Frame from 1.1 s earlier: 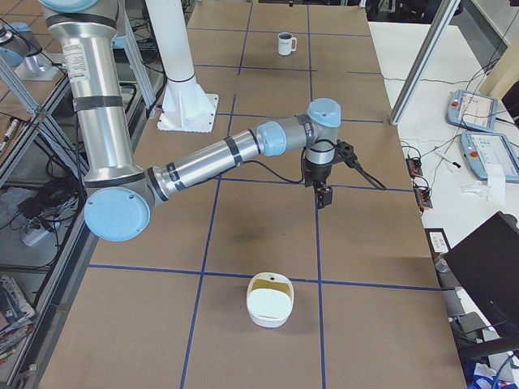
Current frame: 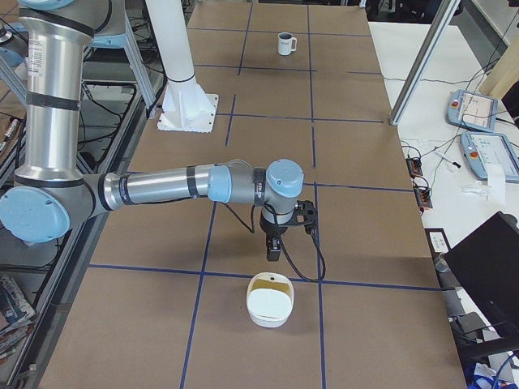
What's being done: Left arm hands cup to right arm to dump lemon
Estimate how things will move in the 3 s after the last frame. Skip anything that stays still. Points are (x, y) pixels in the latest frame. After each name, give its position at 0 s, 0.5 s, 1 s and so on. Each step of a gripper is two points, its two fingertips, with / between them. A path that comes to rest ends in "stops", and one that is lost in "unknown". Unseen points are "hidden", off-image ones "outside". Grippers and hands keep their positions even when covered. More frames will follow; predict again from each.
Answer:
robot's right gripper: (268, 230)/(270, 257) (264, 238)/(265, 266) (263, 240)/(264, 268) stops

